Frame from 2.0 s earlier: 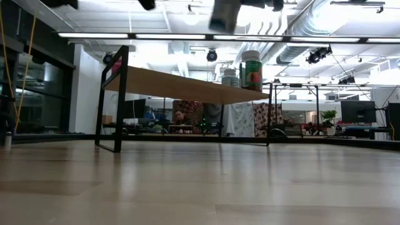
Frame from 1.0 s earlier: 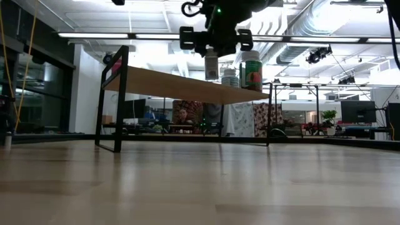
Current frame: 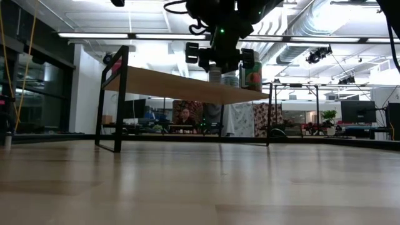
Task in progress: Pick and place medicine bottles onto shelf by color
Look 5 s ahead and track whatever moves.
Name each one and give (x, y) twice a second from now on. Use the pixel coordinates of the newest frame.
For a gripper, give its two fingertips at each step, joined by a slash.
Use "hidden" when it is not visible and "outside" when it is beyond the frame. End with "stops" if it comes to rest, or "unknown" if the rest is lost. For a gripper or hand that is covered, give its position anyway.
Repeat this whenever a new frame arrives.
robot's right gripper: (208, 72)/(219, 74) (204, 77)/(216, 78) (204, 74)/(221, 76) (201, 73)/(222, 75) (195, 64)/(217, 67) (186, 44)/(207, 40) (233, 64)/(241, 49) (270, 71)/(271, 70) (214, 50)/(214, 50) (201, 68)/(201, 68) (205, 69)/(205, 69)

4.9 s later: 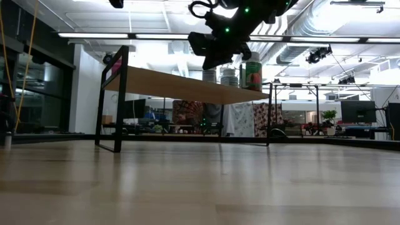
robot's right gripper: (204, 68)/(204, 68) (206, 68)/(206, 68) (205, 48)/(205, 48) (257, 48)/(257, 48) (240, 6)/(240, 6) (238, 4)/(238, 4) (238, 5)/(238, 5) (238, 7)/(238, 7) stops

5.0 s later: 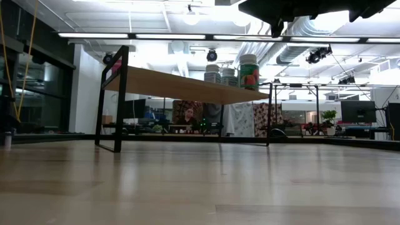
large yellow medicine bottle: hidden hidden hidden hidden hidden hidden hidden (105, 1) (133, 25) (132, 42) (132, 44)
robot's left gripper: outside outside outside outside outside outside outside outside (134, 5)/outside (135, 26)/(133, 20) (132, 28)/(131, 21)

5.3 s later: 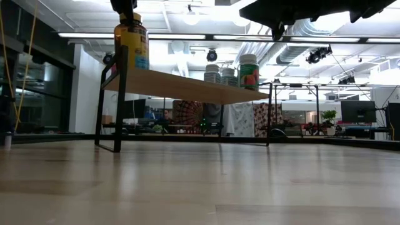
robot's left gripper: (132, 28)/(130, 21) (133, 29)/(131, 20) outside outside outside outside outside outside outside outside outside

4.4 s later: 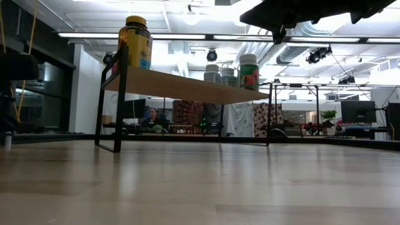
robot's left gripper: outside outside outside outside (30, 48)/(8, 48) outside outside outside outside stops
robot's right gripper: (239, 20)/(239, 20) (240, 20)/(240, 20) (240, 23)/(240, 23) (240, 23)/(240, 23) (240, 23)/(240, 23) (239, 20)/(239, 20) (239, 15)/(239, 15) outside outside outside outside

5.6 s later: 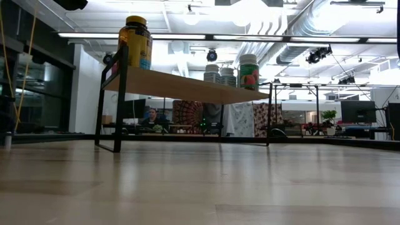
pink packet: hidden hidden hidden hidden hidden hidden (255, 41) (246, 45) (237, 48) (230, 51) (230, 50)
robot's left gripper: outside outside outside outside outside outside (200, 38)/(195, 16) (220, 65)/(216, 42) (234, 70)/(232, 49) (233, 70)/(233, 58) (233, 69)/(233, 62)
robot's right gripper: outside outside outside outside outside outside/(271, 2) (262, 33)/(257, 43) (249, 44)/(244, 55) (244, 44)/(239, 55) stops

